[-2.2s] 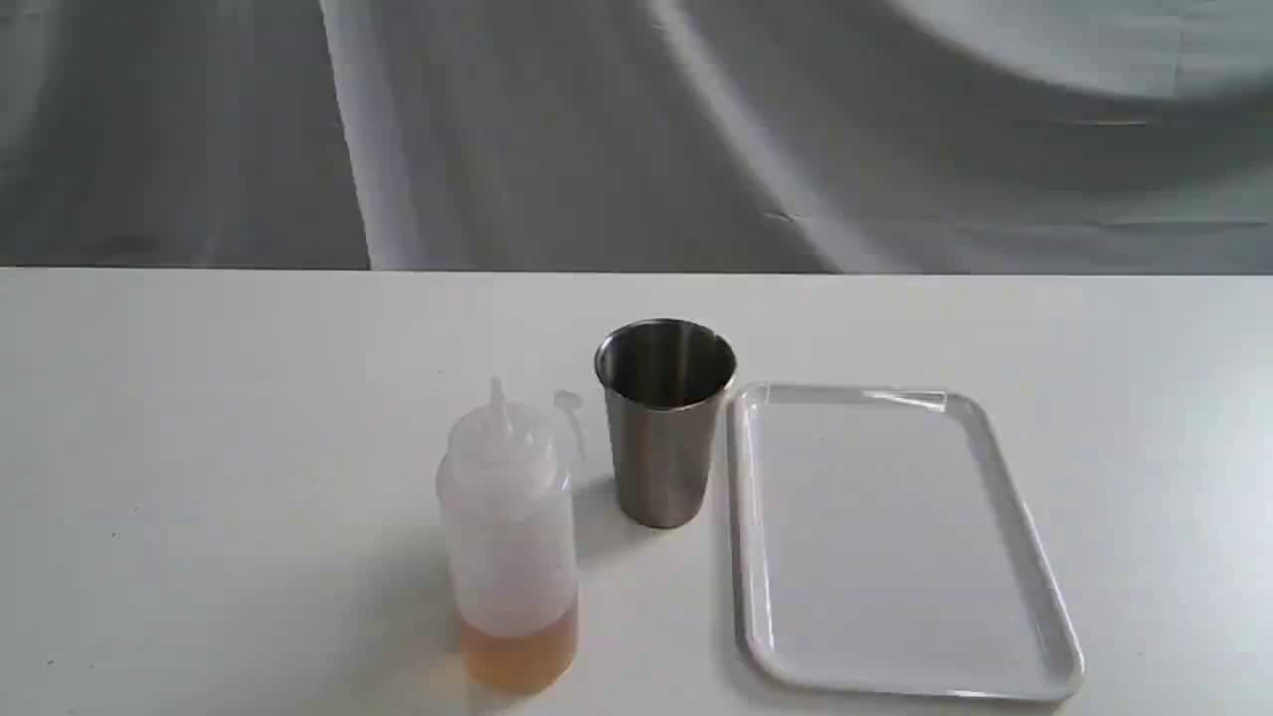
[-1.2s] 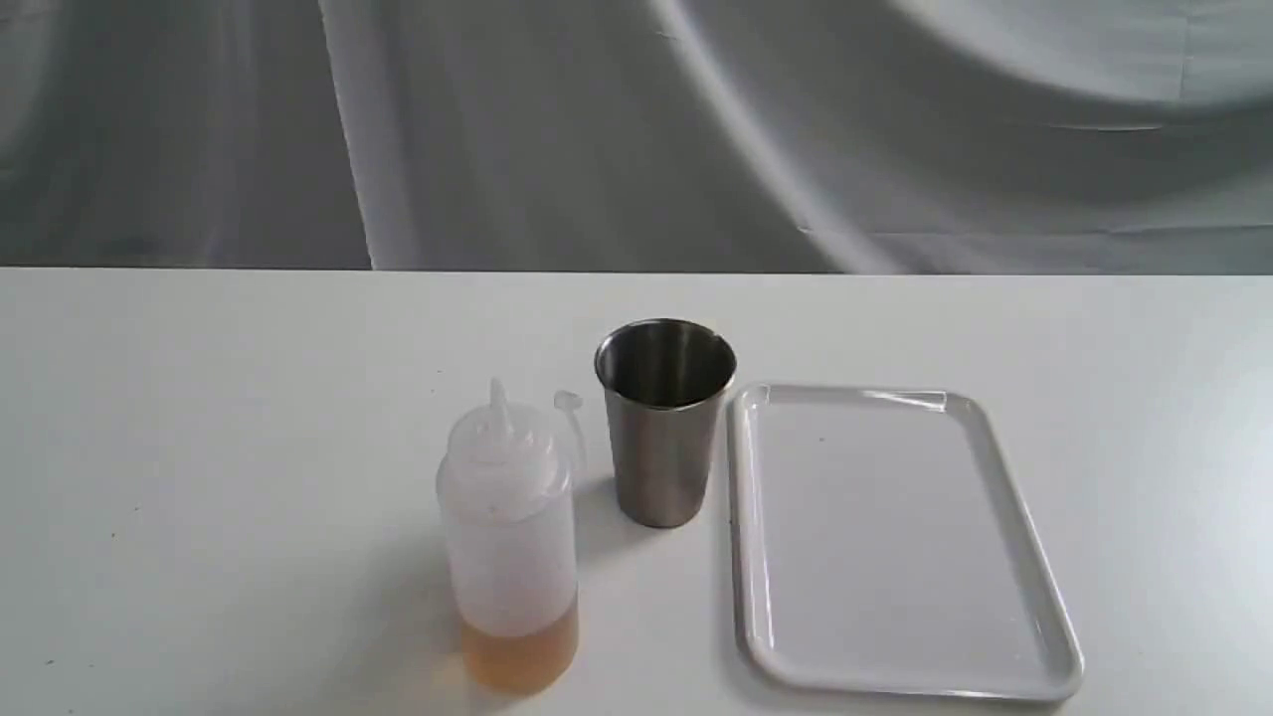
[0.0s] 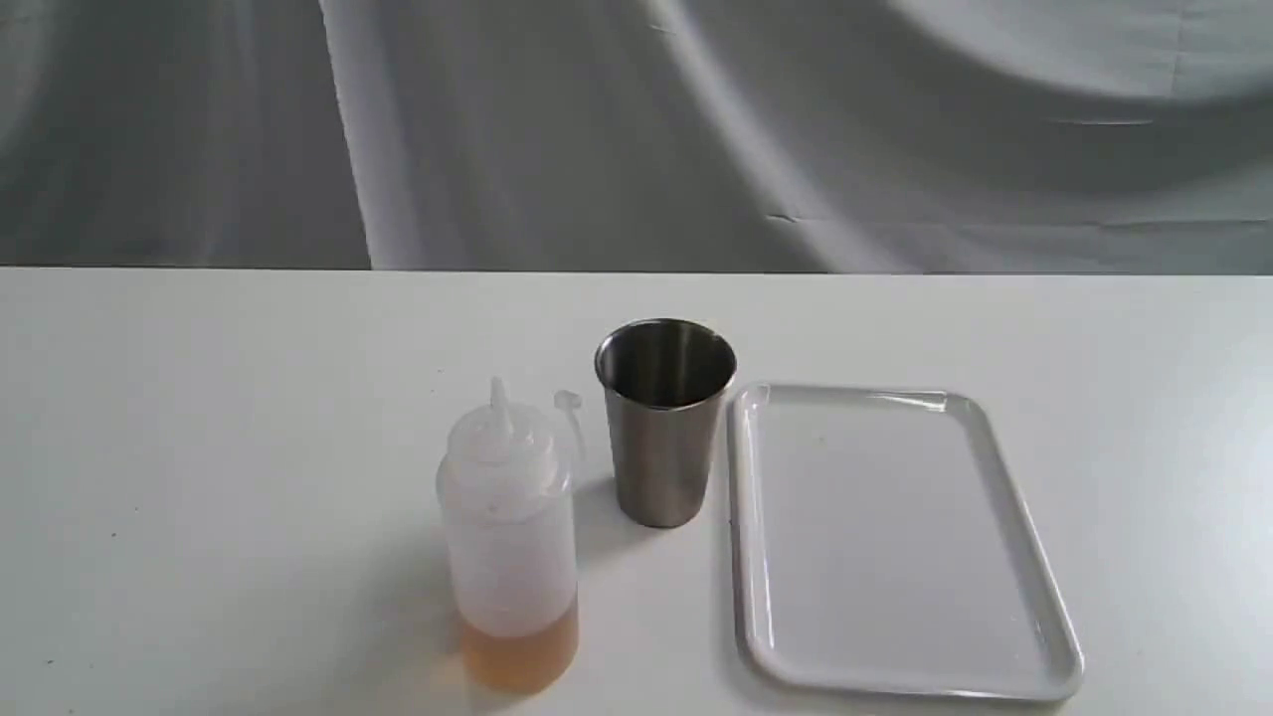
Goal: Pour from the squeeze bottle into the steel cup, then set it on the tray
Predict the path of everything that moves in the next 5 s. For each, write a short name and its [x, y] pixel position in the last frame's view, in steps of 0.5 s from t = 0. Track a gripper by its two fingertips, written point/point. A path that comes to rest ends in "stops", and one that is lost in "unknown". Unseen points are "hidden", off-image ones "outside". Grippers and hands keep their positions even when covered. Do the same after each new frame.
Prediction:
robot's right gripper: outside outside outside outside outside outside [604, 67]/[604, 67] [647, 366]/[647, 366] [692, 546]/[692, 546] [679, 553]/[679, 553] [585, 652]/[733, 505]

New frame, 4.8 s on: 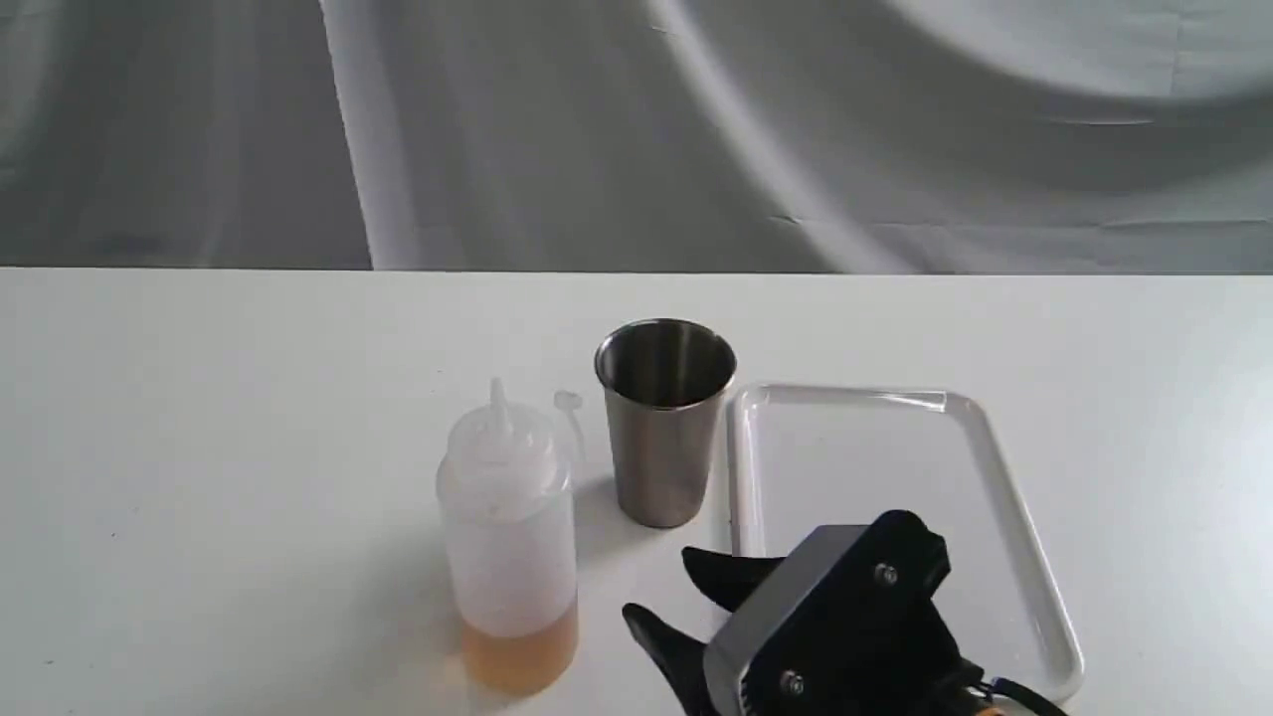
robot's right gripper: [635, 616]/[693, 559] [568, 671]/[718, 503] [529, 654]/[680, 485] [495, 631]/[638, 488] [501, 600]/[643, 467] [452, 595]/[588, 466] [429, 584]/[560, 462] [434, 613]/[559, 489] [429, 602]/[557, 479] [430, 609]/[557, 486] [420, 597]/[545, 472]

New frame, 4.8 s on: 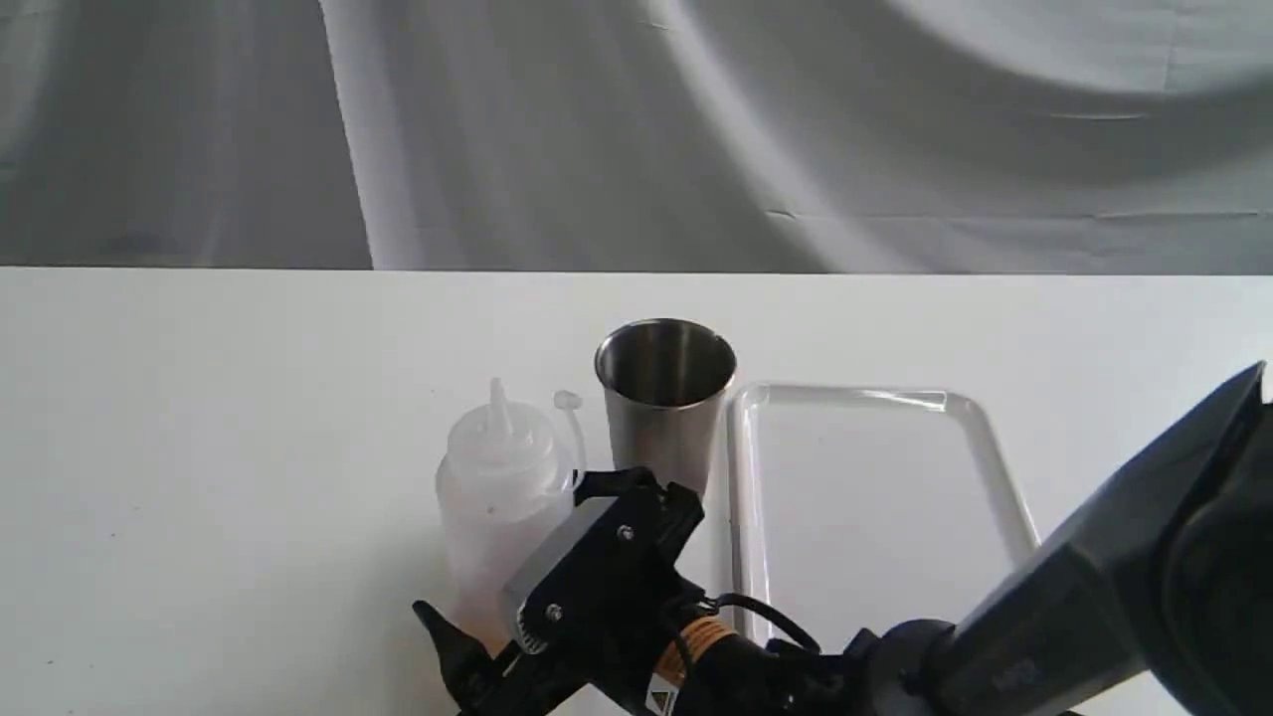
translucent squeeze bottle with amber liquid: [509, 549] [507, 548] [517, 513] [577, 341] [637, 170] [747, 167] [805, 169] [839, 173] [843, 194] [829, 205] [884, 203]
robot's right gripper: [430, 608]/[555, 483] [436, 585]/[522, 495] [434, 586]/[520, 495] [396, 421]/[494, 324] [488, 204]/[619, 121] [689, 228]/[814, 149] [735, 209]/[861, 147] [742, 225]/[855, 190] [748, 247]/[856, 201] [739, 257]/[843, 208] [806, 263]/[906, 210]

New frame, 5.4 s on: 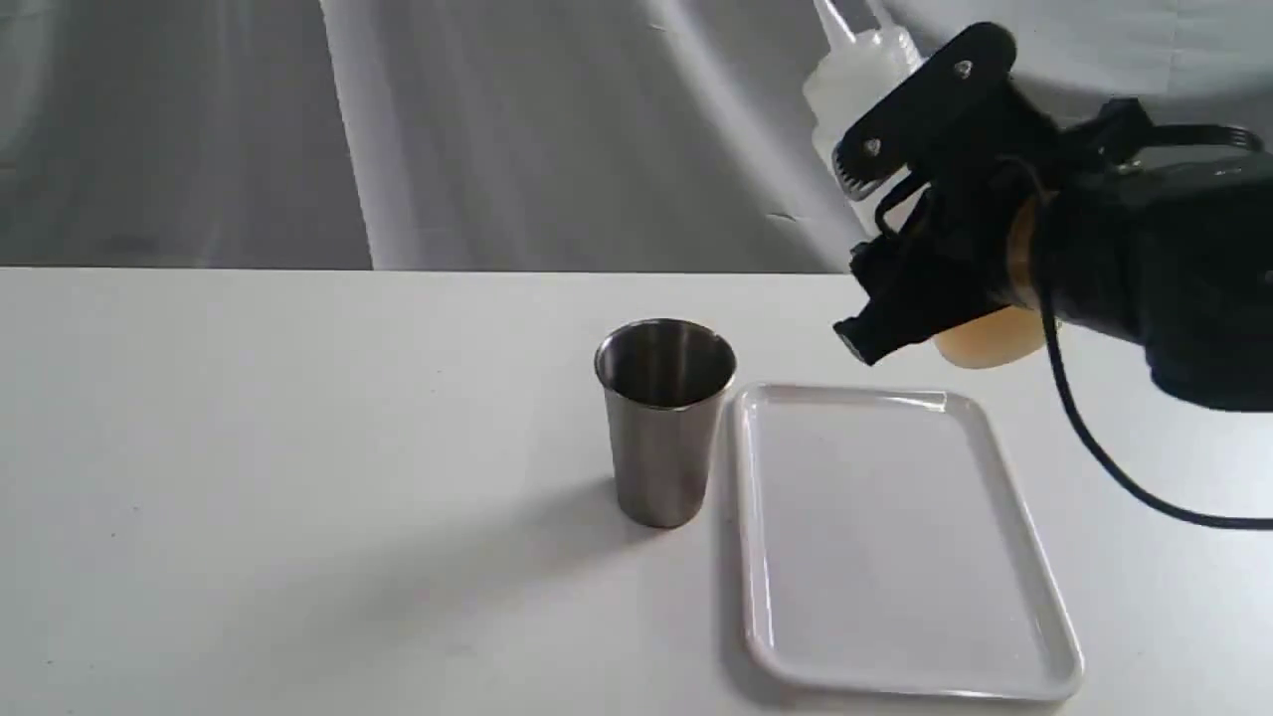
translucent squeeze bottle with amber liquid: [927, 201] [900, 257] [884, 271] [890, 288] [896, 295] [903, 289] [894, 252] [898, 242] [903, 240] [896, 238] [890, 237]
robot's right gripper: [867, 256]/[962, 177] [867, 314]/[942, 226] [875, 329]/[921, 228] [880, 336]/[896, 230] [914, 329]/[904, 223] [929, 325]/[899, 223] [917, 273]/[880, 173] [932, 266]/[881, 173] [934, 265]/[882, 172] [927, 266]/[875, 173] [914, 271]/[889, 167]

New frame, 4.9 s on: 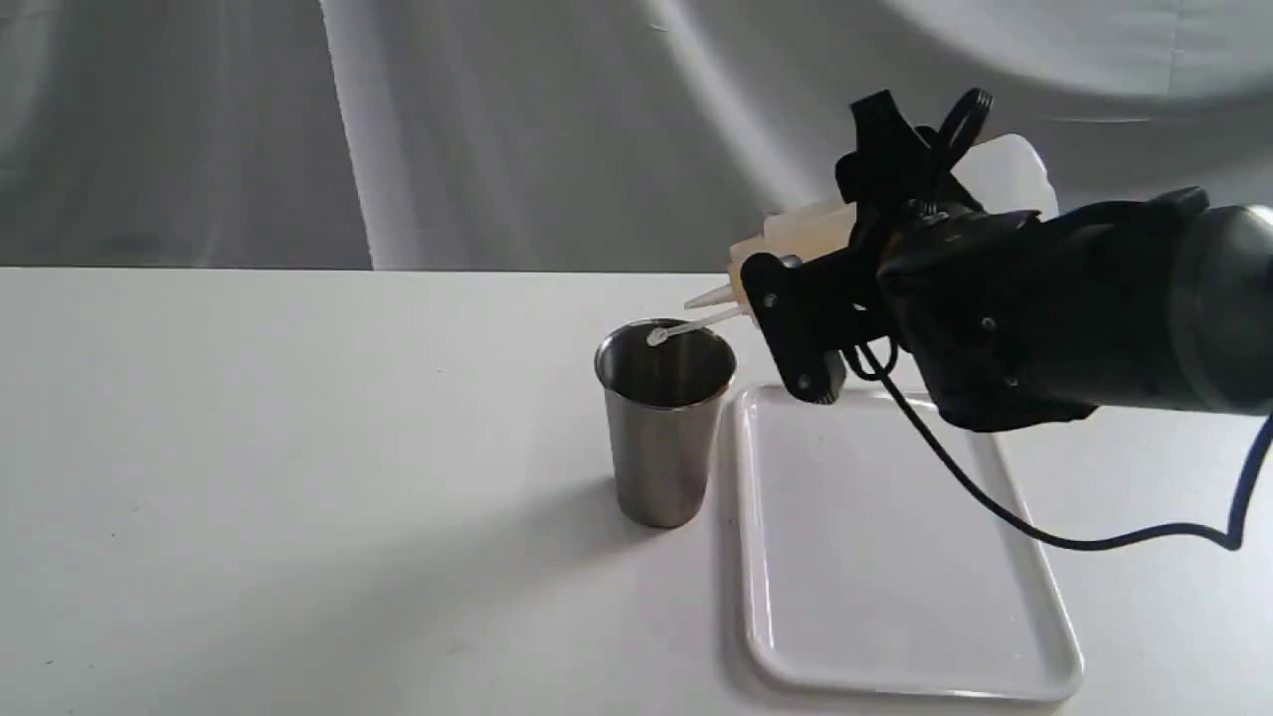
translucent squeeze bottle with amber liquid: [891, 237] [880, 231] [882, 204] [896, 167] [863, 121] [833, 90] [874, 141] [915, 191] [896, 272] [890, 351] [896, 410]
robot's right gripper: [920, 270]/[883, 169] [884, 275]/[909, 168] [810, 265]/[907, 211] [819, 222]/[932, 213] [842, 92]/[971, 63] [678, 93]/[791, 38] [773, 3]/outside [808, 206]/[929, 174] [796, 287]/[907, 263] [808, 353]/[914, 336] [816, 417]/[918, 402]

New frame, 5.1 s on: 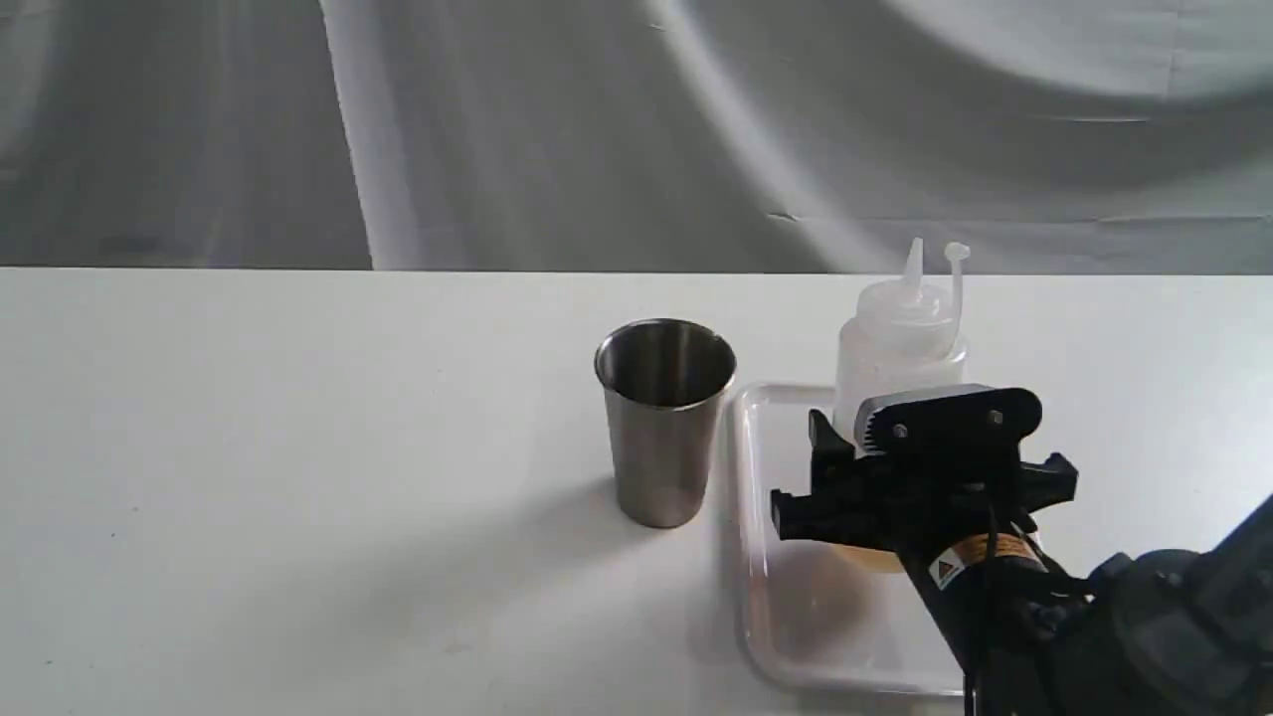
translucent squeeze bottle with amber liquid: [897, 422] [896, 439] [901, 444] [906, 449] [904, 451] [900, 454] stops
robot's right gripper: [819, 422]/[921, 407] [820, 447]/[919, 434] [825, 444]/[924, 438] [835, 441]/[936, 438] [832, 445]/[933, 435] [818, 442]/[947, 427] [814, 446]/[951, 426] [806, 447]/[958, 424] [819, 481]/[973, 450] [796, 519]/[949, 473] [848, 525]/[1025, 477]

